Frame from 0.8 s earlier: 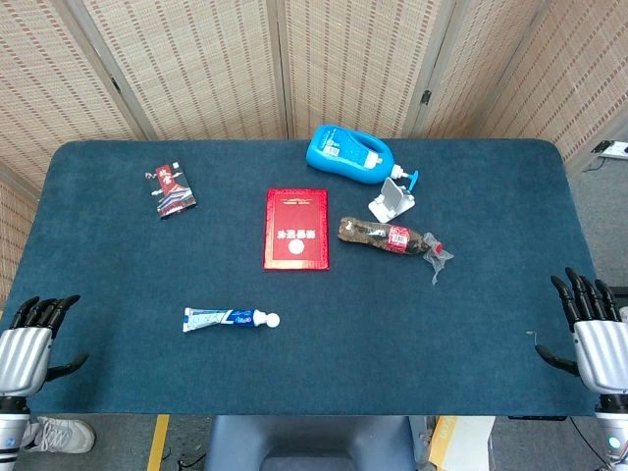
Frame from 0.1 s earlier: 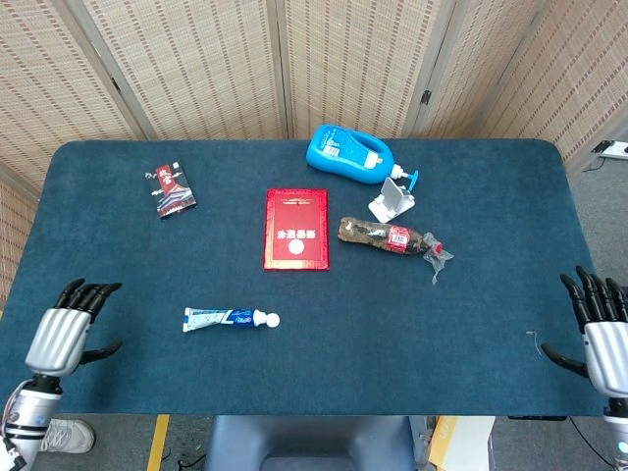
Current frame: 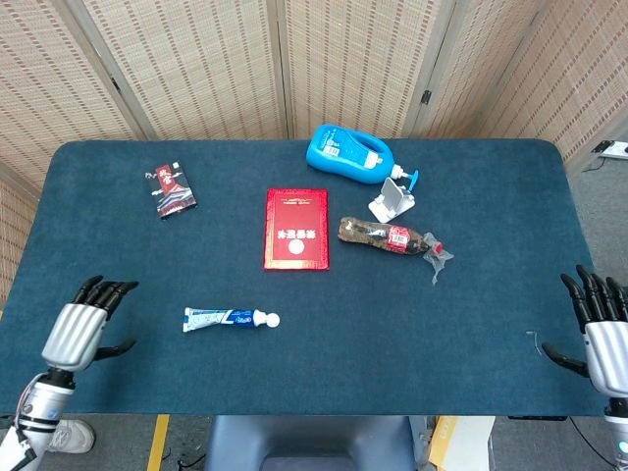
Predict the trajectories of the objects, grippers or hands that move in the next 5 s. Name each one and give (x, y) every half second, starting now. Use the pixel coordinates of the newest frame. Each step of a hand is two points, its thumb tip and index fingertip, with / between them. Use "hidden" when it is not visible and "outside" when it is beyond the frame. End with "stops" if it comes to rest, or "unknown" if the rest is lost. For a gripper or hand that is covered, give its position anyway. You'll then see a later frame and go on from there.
blue and white toothpaste tube: (229, 318) (229, 318) (229, 318) (229, 318) (230, 311) (245, 296) (270, 295) (280, 297) (283, 301) (282, 304) (277, 303)
left robot hand: (134, 341)/(137, 284) (190, 342)/(207, 288) (208, 336)/(220, 296) (217, 328)/(226, 302) (220, 320)/(226, 299) (231, 306)/(238, 285) (258, 303)/(267, 281) (268, 306)/(276, 284) (272, 309)/(279, 288) stops
right robot hand: (543, 344)/(562, 275) (545, 343)/(565, 274) (547, 344)/(570, 275) (549, 344)/(573, 275) (544, 341)/(568, 272) (490, 329)/(497, 258) (411, 331)/(399, 263) (368, 323)/(347, 258) (347, 316)/(317, 250) (338, 311)/(303, 242) (331, 303)/(301, 235)

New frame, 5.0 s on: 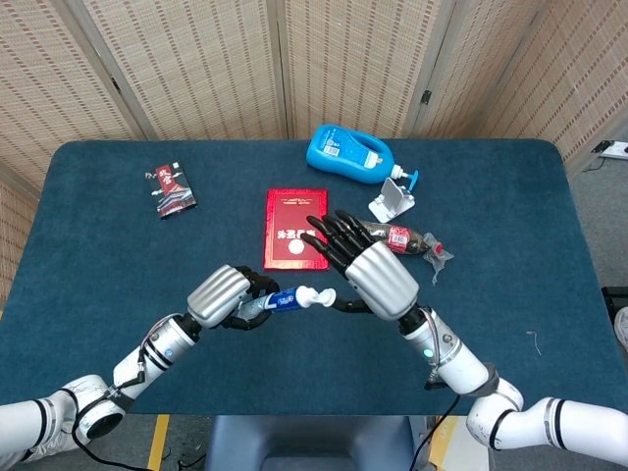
blue and white toothpaste tube: (277, 303) (274, 304) (270, 303) (269, 298) (275, 297) (276, 299) (276, 299) (274, 299) (271, 297) (265, 299) (256, 307)
left robot hand: (271, 312)/(278, 289) (271, 313)/(280, 291) (267, 312)/(274, 289) (267, 307)/(273, 285) (273, 307)/(279, 285) (275, 308)/(281, 286) (275, 308)/(281, 285) (272, 307)/(279, 284) (269, 307)/(276, 283) (259, 307)/(267, 287) (247, 315)/(257, 293)
right robot hand: (331, 303)/(301, 235) (323, 295)/(296, 230) (332, 297)/(305, 230) (325, 337)/(309, 249) (299, 333)/(280, 247) (282, 334)/(262, 249) (273, 334)/(254, 250) (267, 335)/(248, 252) (272, 334)/(253, 250) (309, 318)/(296, 230) (357, 304)/(352, 220)

